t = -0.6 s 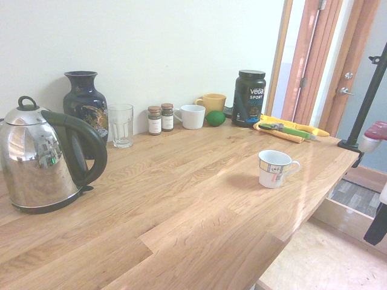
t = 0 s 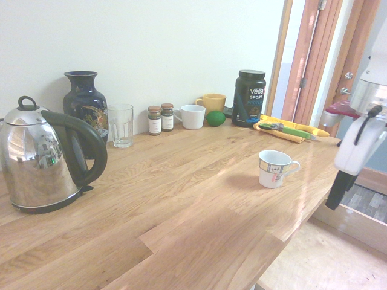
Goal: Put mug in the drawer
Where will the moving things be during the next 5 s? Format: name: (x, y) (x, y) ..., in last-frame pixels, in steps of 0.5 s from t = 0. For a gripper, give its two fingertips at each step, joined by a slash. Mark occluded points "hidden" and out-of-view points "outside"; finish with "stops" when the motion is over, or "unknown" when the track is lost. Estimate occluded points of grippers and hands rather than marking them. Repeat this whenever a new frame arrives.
white patterned mug: (276, 169) (276, 169) (276, 169) (276, 169) (276, 169) (276, 169) (276, 169) (276, 168) (279, 163) (301, 157) (341, 176)
robot gripper: (330, 208)/(346, 190) (290, 185)/(308, 171) (257, 169)/(277, 158) (255, 186)/(275, 173) (256, 186)/(273, 174) (257, 186)/(272, 176) (261, 184)/(268, 178) (263, 180)/(267, 177) (268, 170)/(272, 167) (291, 165)/(294, 162) (334, 185)/(337, 181)

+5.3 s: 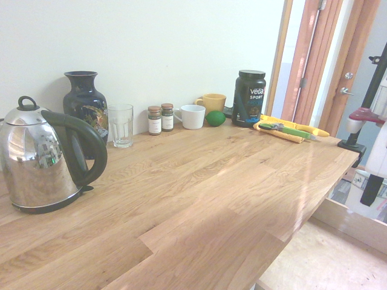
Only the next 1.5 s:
white patterned mug: (369, 195) (369, 246) (369, 276) (367, 278)
robot gripper: (365, 205)/(368, 201) (365, 257)/(368, 252) (364, 286)/(366, 282) (357, 289)/(366, 280)

